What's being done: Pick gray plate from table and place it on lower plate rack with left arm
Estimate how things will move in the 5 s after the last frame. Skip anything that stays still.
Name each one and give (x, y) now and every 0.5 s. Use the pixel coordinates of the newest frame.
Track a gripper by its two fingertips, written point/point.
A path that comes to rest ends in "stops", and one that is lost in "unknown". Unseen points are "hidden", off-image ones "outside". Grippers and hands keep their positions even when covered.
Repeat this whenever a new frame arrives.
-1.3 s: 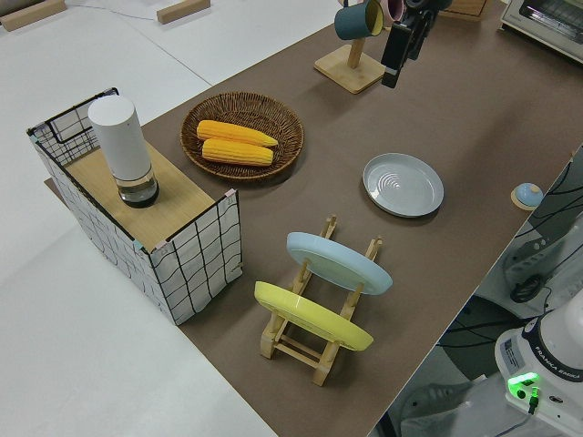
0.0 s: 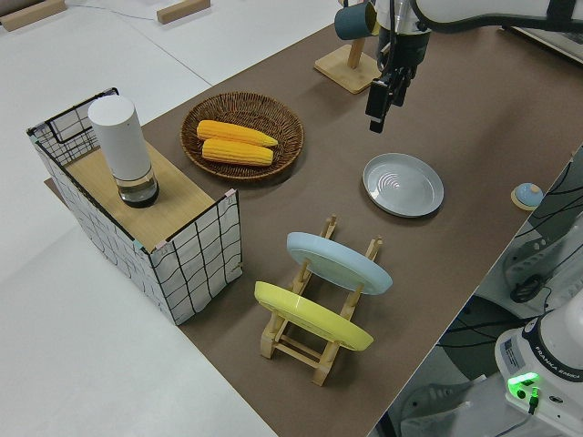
gray plate: (404, 185) (404, 185) (404, 185) (401, 184) (398, 182) (388, 179) (375, 176) (366, 187) (362, 204) (361, 214) (360, 218)
black robot gripper: (375, 131)/(396, 105) (374, 165)/(393, 140) (374, 199)/(389, 175) (377, 206)/(387, 189) (380, 207)/(384, 201) (377, 190)/(380, 185) (373, 170)/(375, 165) (369, 170)/(371, 164) (366, 184)/(368, 178) (369, 176)/(372, 168) (376, 148)/(381, 136)

